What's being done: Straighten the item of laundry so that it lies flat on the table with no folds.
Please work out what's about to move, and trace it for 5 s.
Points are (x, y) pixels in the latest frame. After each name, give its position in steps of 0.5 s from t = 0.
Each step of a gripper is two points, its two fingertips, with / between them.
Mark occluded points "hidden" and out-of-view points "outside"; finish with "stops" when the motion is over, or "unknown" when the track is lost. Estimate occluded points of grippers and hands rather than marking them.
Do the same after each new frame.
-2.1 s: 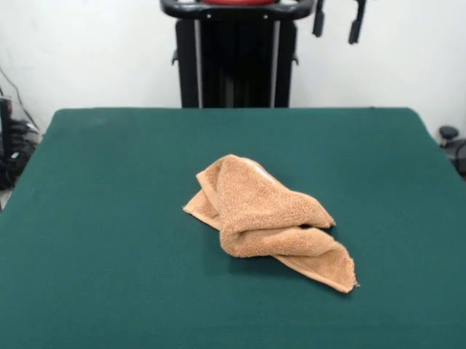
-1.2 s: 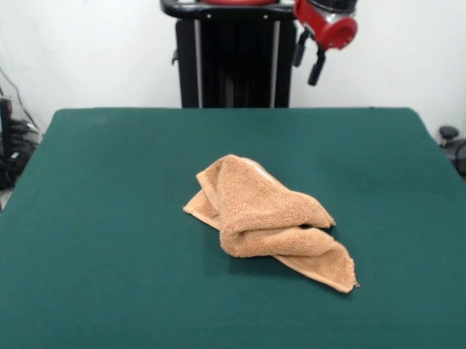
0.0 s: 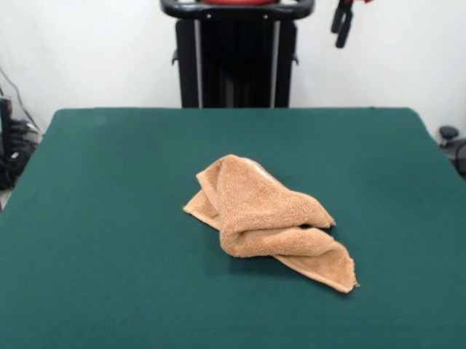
gripper: (337, 47)/(334, 35) (329, 42)/(327, 31) (324, 37)/(323, 27) (310, 29)/(308, 22) (214, 49)/(220, 48) (169, 52)/(179, 52) (202, 55)/(208, 53) (202, 50)/(207, 49) (202, 47)/(210, 47) (226, 84)/(237, 81) (290, 91)/(293, 89)

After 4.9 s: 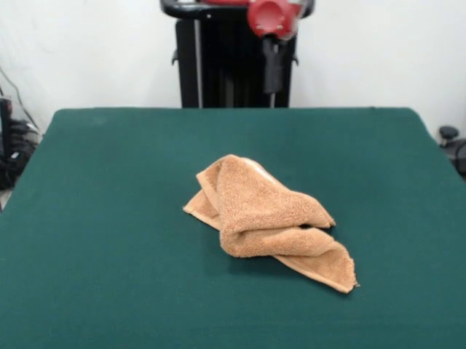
gripper: (270, 93)/(274, 91) (353, 74)/(351, 68) (362, 65)/(359, 56) (302, 81)/(305, 72) (273, 97)/(278, 87) (262, 99)/(268, 88) (258, 98)/(264, 88) (244, 99)/(250, 87) (238, 104)/(244, 92) (226, 121)/(233, 109) (206, 133)/(215, 120)

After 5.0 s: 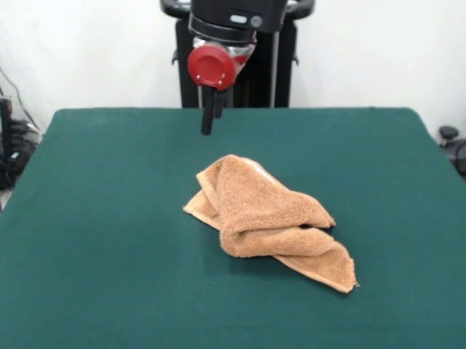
gripper: (206, 133)/(215, 120) (221, 130)/(222, 122) (238, 136)/(234, 132) (190, 147)/(191, 141) (222, 146)/(220, 138) (272, 139)/(271, 130) (254, 156)/(258, 145) (256, 170)/(260, 158) (311, 167)/(308, 155) (315, 167)/(310, 155) (282, 159)/(278, 147)

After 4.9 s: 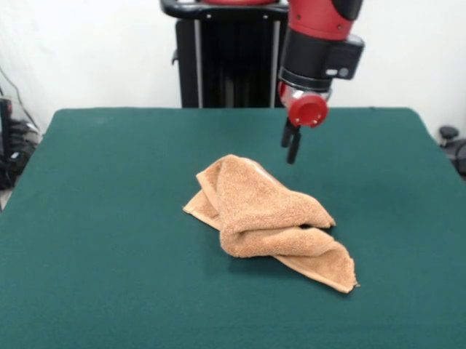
orange towel: (269, 223) (269, 223) (269, 223) (269, 223) (269, 223) (269, 223) (269, 223) (271, 223) (274, 223) (277, 224) (281, 224)
gripper: (283, 160)/(279, 147) (254, 149)/(251, 137) (241, 144)/(239, 132) (199, 154)/(201, 143) (162, 173)/(165, 164) (184, 181)/(188, 172) (199, 172)/(206, 162) (216, 174)/(222, 164) (242, 176)/(245, 166) (253, 179)/(254, 170) (262, 186)/(261, 178)

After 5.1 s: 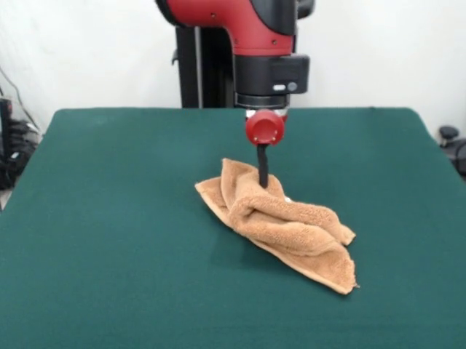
orange towel: (282, 224) (287, 222) (286, 223) (284, 224) (280, 225) (280, 225) (281, 196) (277, 167) (288, 127) (344, 60) (362, 96)
gripper: (263, 187)/(262, 178) (273, 189)/(270, 181) (272, 189)/(268, 181) (267, 189)/(265, 182) (259, 185)/(259, 185) (258, 180)/(258, 180) (269, 138)/(269, 138) (276, 103)/(276, 103) (310, 52)/(310, 52) outside outside

